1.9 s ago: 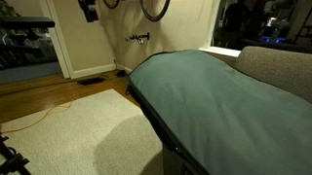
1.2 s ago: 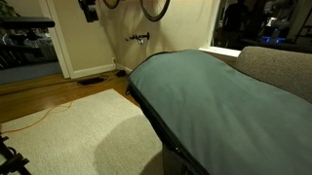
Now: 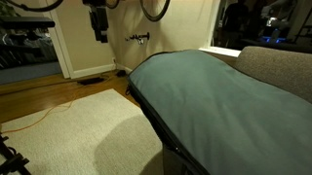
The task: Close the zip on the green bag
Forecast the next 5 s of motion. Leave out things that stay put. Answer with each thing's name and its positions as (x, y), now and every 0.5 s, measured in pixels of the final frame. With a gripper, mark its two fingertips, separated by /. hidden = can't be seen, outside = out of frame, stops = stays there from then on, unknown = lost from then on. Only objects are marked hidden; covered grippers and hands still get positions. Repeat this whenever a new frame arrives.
gripper: (106, 43)/(100, 41) (103, 56)/(98, 53) (104, 64)/(98, 61) (104, 73)/(99, 69) (109, 79)/(103, 74) (113, 82)/(107, 76) (116, 82)/(110, 76) (117, 88)/(111, 82) (127, 96)/(121, 89) (131, 99)/(124, 91) (131, 100)/(125, 94)

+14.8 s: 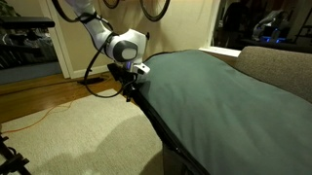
gripper: (129, 101)/(125, 96) (129, 101)/(124, 93) (127, 101)/(122, 92) (124, 100)/(119, 92) (125, 100)/(121, 92) (123, 97)/(119, 89) (125, 99)/(120, 91) (128, 100)/(123, 91) (129, 99)/(125, 90) (129, 100)/(125, 92) (129, 99)/(127, 95)

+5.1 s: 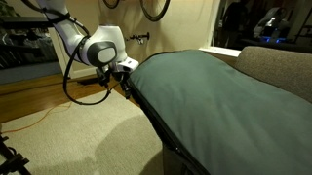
black zipper pull loop: (128, 92) (127, 93) (129, 95) (131, 96) (133, 97) (136, 101) (138, 105) (141, 109) (143, 112) (145, 115) (149, 121)
gripper: (128, 98)/(127, 96) (126, 96)/(125, 95) (127, 98)/(127, 97) (129, 98)/(129, 97) (131, 99)/(131, 99) (134, 103)/(134, 103) (136, 107)/(136, 106) (138, 111)/(138, 110) (139, 113)/(139, 112) (141, 117)/(141, 116) (144, 123)/(144, 122)

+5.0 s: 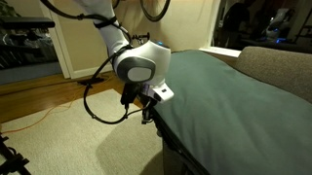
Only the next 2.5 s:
black zipper pull loop: (149, 121) (153, 129) (160, 142) (164, 154) (165, 156) (166, 162)
gripper: (144, 123)/(144, 122) (149, 132)/(149, 131) (154, 144)/(154, 143) (158, 155)/(158, 154) (158, 157)/(158, 155) (159, 162)/(159, 158)

